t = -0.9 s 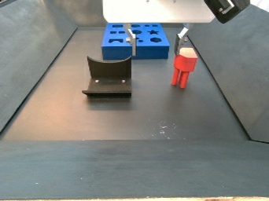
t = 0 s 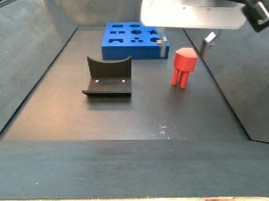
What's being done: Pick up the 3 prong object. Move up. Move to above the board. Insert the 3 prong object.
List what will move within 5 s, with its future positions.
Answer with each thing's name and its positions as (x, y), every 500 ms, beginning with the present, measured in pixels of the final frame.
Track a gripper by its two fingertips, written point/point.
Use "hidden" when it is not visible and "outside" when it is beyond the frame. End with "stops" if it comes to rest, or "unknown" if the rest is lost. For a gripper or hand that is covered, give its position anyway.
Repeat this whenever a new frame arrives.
red three-prong object: (184, 66) (184, 66) (188, 65) (188, 64) (189, 63) (188, 55) (182, 29) (177, 6) (175, 0) hidden hidden
gripper: (166, 55)/(200, 56) (176, 58)/(206, 59) (180, 66)/(193, 67) (180, 65)/(193, 66) (181, 66)/(194, 66) (179, 53)/(192, 54) (173, 26)/(186, 27) (170, 2)/(184, 2) outside outside outside

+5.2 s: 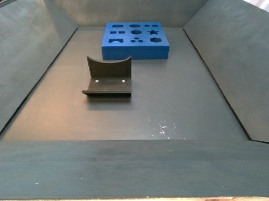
red three-prong object: hidden (153, 0) (150, 0) (150, 3) (150, 7) (144, 17) (142, 22) (141, 23) (139, 22) stops
gripper: outside outside outside outside (143, 7)/(152, 7) (136, 23)/(144, 21) (136, 25)/(144, 22) (134, 25)/(142, 23) (132, 24)/(140, 22) (129, 24)/(137, 22) (134, 24)/(143, 22)

